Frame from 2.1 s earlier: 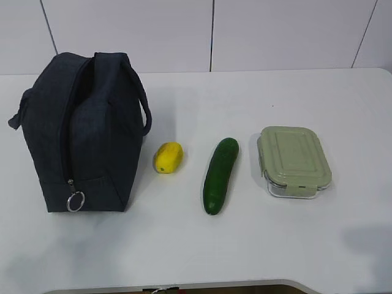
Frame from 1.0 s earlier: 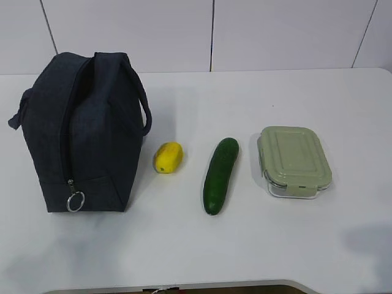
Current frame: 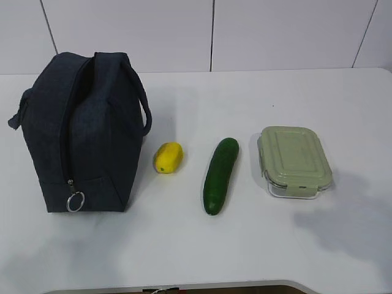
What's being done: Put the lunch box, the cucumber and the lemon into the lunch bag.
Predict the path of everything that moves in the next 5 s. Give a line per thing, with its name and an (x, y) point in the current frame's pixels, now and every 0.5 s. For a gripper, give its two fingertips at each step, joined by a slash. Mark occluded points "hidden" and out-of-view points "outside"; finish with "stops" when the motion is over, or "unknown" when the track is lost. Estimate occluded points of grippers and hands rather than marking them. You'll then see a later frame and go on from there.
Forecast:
glass lunch box with green lid: (295, 162) (295, 162) (295, 162) (295, 162) (295, 162) (295, 162) (295, 162) (295, 162) (294, 162) (288, 162) (285, 162)
robot's right gripper: outside (372, 169)/outside (348, 129)/(364, 139) (354, 116)/(365, 129) (370, 133)/(383, 145) (356, 125)/(374, 144) (344, 133)/(361, 150) (331, 135)/(345, 152) (320, 146)/(332, 161) (303, 150)/(315, 164) (300, 150)/(312, 164)

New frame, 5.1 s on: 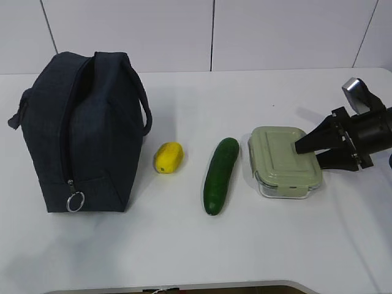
glass lunch box with green lid: (285, 162) (279, 163) (274, 164) (272, 164) (271, 164) (270, 163) (270, 162) (273, 153) (276, 145) (278, 136) (277, 109)
robot's right gripper: (300, 149)/(312, 163) (298, 152)/(310, 166) (286, 155)/(298, 168) (286, 155)/(296, 166) (285, 153)/(294, 165) (285, 151)/(294, 163) (285, 152)/(294, 163) (285, 151)/(294, 163) (289, 140)/(299, 153) (294, 124)/(304, 138) (298, 96)/(307, 111)

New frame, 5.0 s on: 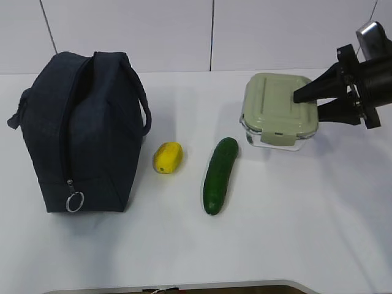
dark blue lunch bag: (83, 132) (83, 132) (83, 132) (83, 132) (84, 132) (86, 131) (79, 116) (68, 96) (69, 98) (64, 114) (67, 128)
glass lunch box with green lid: (279, 111) (246, 91) (213, 71) (197, 55) (159, 57) (129, 52) (123, 62) (124, 80) (99, 85) (83, 102) (87, 116)
robot's left gripper: outside outside outside (4, 78)/(22, 75) (37, 83)/(54, 79) (56, 93)/(56, 93) (75, 44)/(75, 44) (75, 32)/(75, 32) (71, 37)/(71, 37) (56, 61)/(56, 61) (73, 83)/(73, 83)
robot's right gripper: (298, 98)/(307, 114) (273, 84)/(282, 100) (232, 60)/(240, 79) (220, 42)/(229, 62) (188, 42)/(197, 63) (154, 42)/(164, 63) (155, 51)/(165, 71) (146, 68)/(157, 86) (109, 68)/(122, 85) (98, 90)/(111, 105) (104, 106)/(115, 120)

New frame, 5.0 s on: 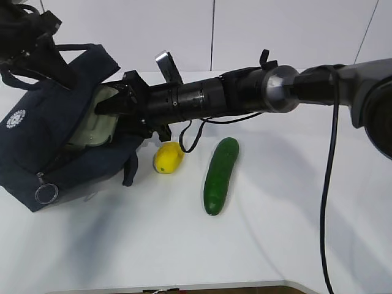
glass lunch box with green lid: (88, 118) (88, 118) (89, 125) (80, 136) (78, 139) stops
green cucumber: (220, 176) (220, 176) (220, 176) (220, 176) (220, 176) (220, 176) (220, 176) (220, 176) (220, 176) (219, 177) (206, 168)
robot's left gripper: (73, 84)/(73, 84) (75, 86)/(75, 86) (74, 89)/(74, 89) (72, 89)/(72, 89) (57, 87)/(57, 87) (57, 87)/(57, 87) (56, 89)/(56, 88) stops
robot's right gripper: (104, 106)/(115, 120) (104, 105)/(116, 120) (104, 113)/(118, 128) (97, 110)/(111, 128) (106, 111)/(121, 127) (136, 111)/(158, 118) (187, 132)/(214, 133) (215, 146)/(244, 147) (208, 159)/(235, 161) (207, 163)/(234, 166) (208, 165)/(226, 167)

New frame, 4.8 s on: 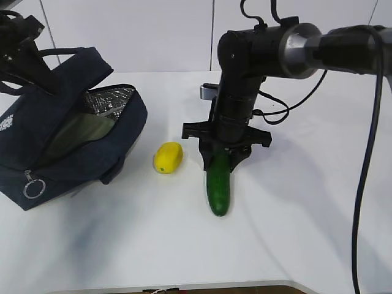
glass lunch box with green lid: (77, 140) (77, 140) (77, 140) (80, 140) (83, 140) (84, 139) (81, 139) (80, 139) (75, 138) (69, 137) (67, 137)
green cucumber: (219, 178) (186, 154) (143, 110) (121, 113) (100, 116) hidden hidden hidden hidden hidden hidden
robot's left gripper: (55, 89)/(55, 89) (52, 91)/(52, 91) (61, 85)/(61, 85) (70, 77)/(70, 77) (72, 75)/(72, 75) (72, 75)/(72, 75) (62, 84)/(62, 84) (58, 87)/(58, 87) (50, 92)/(50, 92) (21, 94)/(21, 94) (21, 93)/(21, 93)
robot's right gripper: (210, 164)/(231, 166) (179, 143)/(197, 146) (134, 88)/(152, 97) (106, 89)/(122, 100) (98, 88)/(111, 100) (88, 85)/(108, 104) (102, 89)/(122, 106) (137, 92)/(164, 98) (138, 112)/(167, 111) (153, 122)/(181, 120) (157, 141)/(184, 139)

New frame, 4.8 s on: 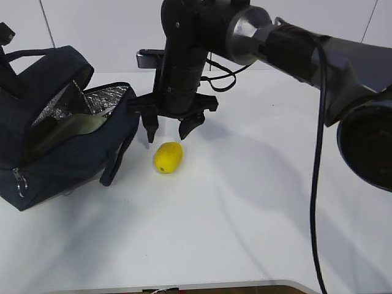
yellow lemon: (168, 157) (168, 157) (165, 159) (152, 150) (116, 124) (83, 109) (59, 126) (35, 142) (30, 147) (26, 152) (24, 153)
robot's left gripper: (21, 93)/(21, 93) (21, 93)/(21, 93) (21, 93)/(21, 93) (19, 95)/(19, 95) (20, 94)/(20, 94) (28, 89)/(28, 89) (29, 88)/(29, 88) (29, 88)/(29, 88) (29, 88)/(29, 88) (28, 88)/(28, 88) (25, 90)/(26, 90)
robot's right gripper: (156, 135)/(183, 132) (158, 149)/(184, 147) (159, 150)/(178, 148) (147, 139)/(167, 139) (120, 101)/(142, 104) (82, 98)/(103, 105) (70, 103)/(96, 113) (77, 115)/(105, 122) (113, 101)/(141, 104) (125, 107)/(153, 109) (124, 121)/(151, 123)

